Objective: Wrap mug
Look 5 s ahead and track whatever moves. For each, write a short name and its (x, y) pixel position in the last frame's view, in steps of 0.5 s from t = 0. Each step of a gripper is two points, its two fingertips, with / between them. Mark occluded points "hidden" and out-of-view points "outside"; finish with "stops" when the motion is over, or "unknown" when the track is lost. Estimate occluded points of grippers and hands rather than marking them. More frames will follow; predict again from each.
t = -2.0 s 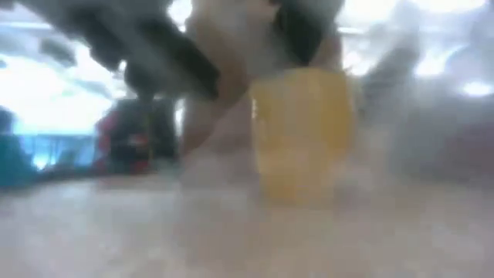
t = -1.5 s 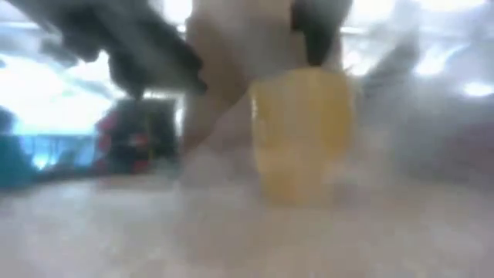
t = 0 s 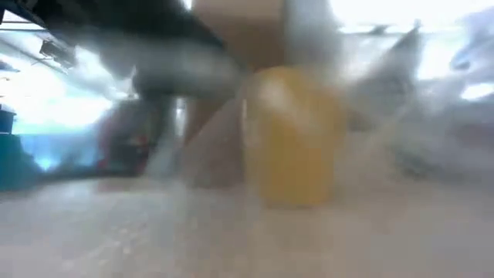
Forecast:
bubble wrap sheet: (266, 147) (266, 147) (266, 147) (266, 147) (266, 147) (266, 147) (267, 148) (268, 151) (270, 153) (263, 134) (259, 112)
left gripper: (243, 73)/(239, 83) (246, 62)/(242, 72) (248, 55)/(245, 65) (250, 53)/(246, 62) (250, 53)/(247, 62) (254, 44)/(248, 63) (240, 42)/(231, 70) (196, 66)/(187, 87) (152, 89)/(143, 104) (125, 75)/(117, 84) (62, 62)/(55, 75)
right gripper: (301, 66)/(313, 66) (302, 63)/(313, 63) (304, 62)/(315, 62) (307, 62)/(317, 62) (307, 62)/(318, 62) (307, 62)/(318, 62) (311, 66)/(321, 68) (320, 78)/(329, 85) (330, 90)/(337, 101) (363, 62)/(374, 72) (381, 17)/(401, 21)

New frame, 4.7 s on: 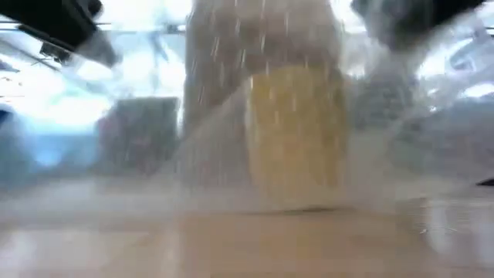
yellow mug: (297, 137) (297, 137) (297, 137) (297, 137) (300, 136) (307, 136) (315, 135) (322, 134) (329, 131) (330, 131) (330, 135)
bubble wrap sheet: (259, 120) (259, 112) (259, 112) (252, 114) (257, 117) (280, 118) (307, 120) (316, 119) (322, 116) (324, 119) (323, 123)
left gripper: (118, 59)/(111, 66) (49, 76)/(40, 90) (15, 112)/(4, 127) (45, 59)/(35, 71) (60, 46)/(52, 57) (150, 25)/(143, 33) (260, 0)/(252, 4) (306, 2)/(296, 16) (324, 9)/(315, 21) (321, 30)/(314, 39) (328, 25)/(321, 33)
right gripper: (382, 40)/(398, 48) (380, 18)/(400, 22) (378, 21)/(398, 23) (385, 12)/(396, 15) (310, 41)/(319, 46) (307, 64)/(319, 67) (328, 81)/(344, 83) (327, 71)/(340, 74) (326, 33)/(337, 35) (329, 22)/(340, 23) (323, 55)/(335, 58)

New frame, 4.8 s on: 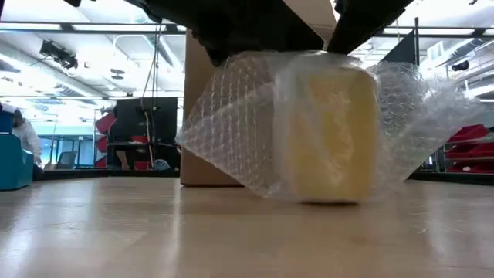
yellow mug: (330, 135) (331, 136) (326, 137) (326, 137) (327, 136) (330, 134) (339, 135) (344, 135) (344, 130) (343, 133) (338, 134)
bubble wrap sheet: (323, 125) (323, 120) (322, 124) (322, 125) (321, 123) (319, 114) (338, 106) (353, 103) (356, 96) (352, 100) (341, 108)
left gripper: (325, 42)/(320, 51) (332, 0)/(324, 6) outside outside (247, 94)/(243, 103) (286, 31)/(280, 43) (307, 42)/(300, 54) (328, 21)/(320, 36) (323, 3)/(315, 6) (322, 3)/(313, 12) (311, 15)/(303, 30)
right gripper: (325, 54)/(336, 56) (321, 57)/(333, 59) (313, 62)/(326, 64) (312, 62)/(325, 64) (318, 57)/(331, 60) (335, 45)/(347, 50) (379, 24)/(391, 30) (405, 4)/(419, 5) (425, 0)/(438, 2) (390, 18)/(403, 23) (343, 34)/(353, 41)

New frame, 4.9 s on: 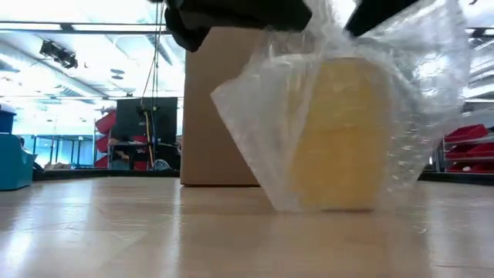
bubble wrap sheet: (346, 105) (323, 120) (325, 123) (328, 126) (330, 130) (334, 128) (337, 127) (338, 126) (330, 127) (339, 132) (328, 125)
left gripper: (312, 14)/(304, 29) (306, 19)/(299, 32) (311, 34)/(303, 45) (315, 49)/(306, 58) (319, 63)/(310, 70) (321, 58)/(310, 67) (323, 52)/(310, 64) (324, 41)/(311, 54) (324, 7)/(312, 15) outside (174, 15)/(170, 27)
right gripper: (345, 29)/(354, 36) (333, 51)/(347, 58) (330, 58)/(344, 64) (327, 66)/(341, 70) (324, 73)/(338, 76) (332, 79)/(347, 80) (341, 84)/(357, 85) (343, 88)/(360, 88) (324, 82)/(341, 84) (327, 103)/(342, 103) (328, 83)/(343, 85)

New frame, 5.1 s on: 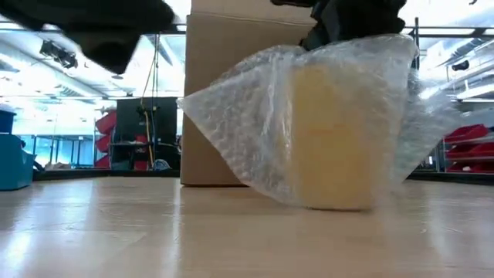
yellow mug: (340, 137) (327, 137) (319, 135) (315, 134) (312, 134) (321, 135) (327, 135) (329, 136) (334, 136) (339, 136) (345, 136)
bubble wrap sheet: (324, 124) (318, 125) (303, 117) (299, 118) (310, 123) (323, 125) (333, 123) (335, 121) (340, 123) (346, 126) (352, 129)
left gripper: (174, 15)/(170, 27) (178, 13)/(172, 24) (191, 19)/(186, 31) (193, 4)/(186, 6) (262, 34)/(257, 44) (284, 51)/(277, 63) (286, 61)/(277, 73) (283, 65)/(275, 77) (280, 64)/(274, 75) (277, 59)/(272, 69) (274, 56)/(270, 65)
right gripper: (328, 77)/(343, 79) (318, 89)/(334, 90) (304, 58)/(320, 61) (313, 66)/(330, 67) (313, 88)/(329, 90) (316, 89)/(332, 90) (321, 53)/(336, 54) (323, 15)/(337, 15) (327, 26)/(341, 26) (332, 69)/(347, 71) (337, 103)/(353, 105)

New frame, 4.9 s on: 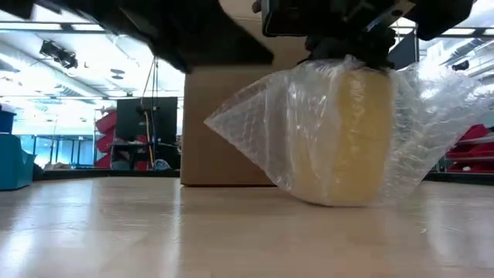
yellow mug: (343, 137) (352, 135) (359, 133) (361, 133) (365, 131) (363, 131) (361, 132) (359, 133) (358, 134) (364, 134) (364, 135)
bubble wrap sheet: (351, 129) (357, 127) (361, 125) (365, 126) (369, 124) (364, 120) (363, 121) (366, 121) (367, 124) (380, 125) (380, 124)
left gripper: (274, 55)/(270, 64) (275, 61)/(269, 71) (281, 56)/(276, 64) (307, 66)/(298, 77) (289, 83)/(281, 92) (273, 12)/(268, 19) (282, 1)/(274, 3) (343, 4)/(333, 17) (333, 42)/(327, 53) (337, 56)/(328, 66) (333, 59)/(324, 69)
right gripper: (336, 104)/(351, 106) (344, 99)/(361, 100) (351, 94)/(368, 96) (353, 94)/(370, 96) (357, 86)/(374, 88) (344, 56)/(360, 58) (347, 68)/(364, 69) (347, 66)/(363, 68) (343, 60)/(358, 63) (359, 89)/(375, 90) (351, 60)/(364, 62)

